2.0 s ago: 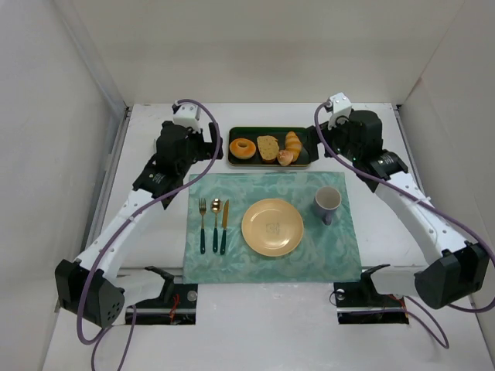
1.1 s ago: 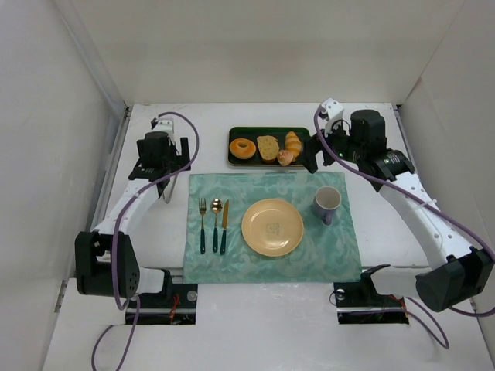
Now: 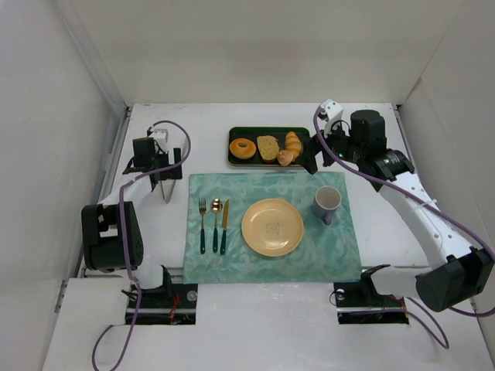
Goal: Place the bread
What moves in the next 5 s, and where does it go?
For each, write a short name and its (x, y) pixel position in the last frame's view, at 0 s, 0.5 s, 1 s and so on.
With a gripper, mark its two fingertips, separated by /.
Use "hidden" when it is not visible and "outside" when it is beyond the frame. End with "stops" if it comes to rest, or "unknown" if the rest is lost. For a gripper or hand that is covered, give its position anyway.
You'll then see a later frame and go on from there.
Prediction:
metal tongs: (169, 169) (169, 169) (169, 169) (169, 169) (169, 168) (171, 167) (175, 147) (207, 141) (236, 154) (252, 162) (261, 164)
robot's left gripper: (152, 171)/(179, 171) (154, 174)/(179, 174) (156, 177)/(180, 177) (159, 179)/(180, 180) (165, 178)/(175, 179) (167, 177)/(177, 177) (171, 154)/(181, 155) (207, 148)/(216, 151) (228, 159)/(235, 163) (242, 166)/(250, 171) (250, 168)/(259, 174)

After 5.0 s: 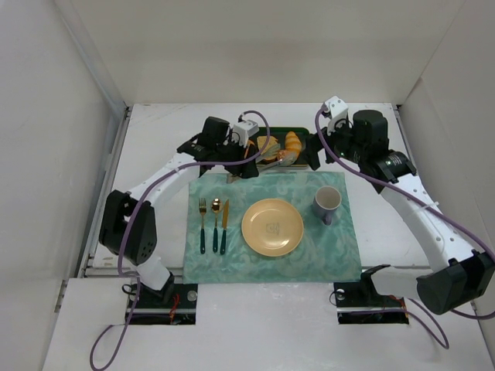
metal tongs: (261, 164) (266, 164) (267, 163) (259, 154) (255, 182) (244, 217) (244, 230) (244, 232) (237, 218) (219, 176) (177, 161)
small round bread roll: (285, 158) (285, 157) (284, 153) (279, 137) (280, 164) (275, 202) (271, 220) (262, 231) stops
robot's left gripper: (249, 168)/(258, 174) (254, 167)/(264, 173) (255, 170)/(262, 175) (249, 159)/(256, 164) (240, 193)/(247, 198) (232, 226)/(239, 229) (234, 237)/(241, 239) (232, 238)/(243, 243) (227, 228)/(238, 232) (210, 182)/(225, 185) (163, 161)/(178, 160)

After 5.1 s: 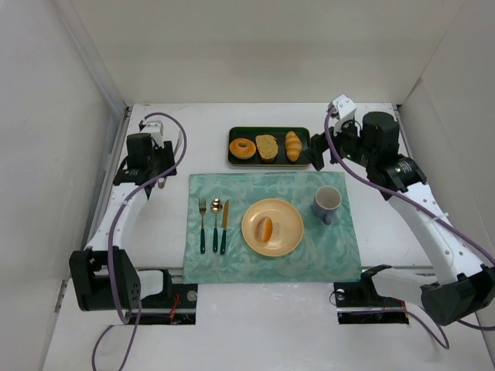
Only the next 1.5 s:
metal tongs: (166, 157) (165, 172) (165, 177) (165, 177)
robot's left gripper: (158, 165)/(173, 165) (157, 183)/(171, 182) (154, 187)/(175, 186) (148, 166)/(176, 163)

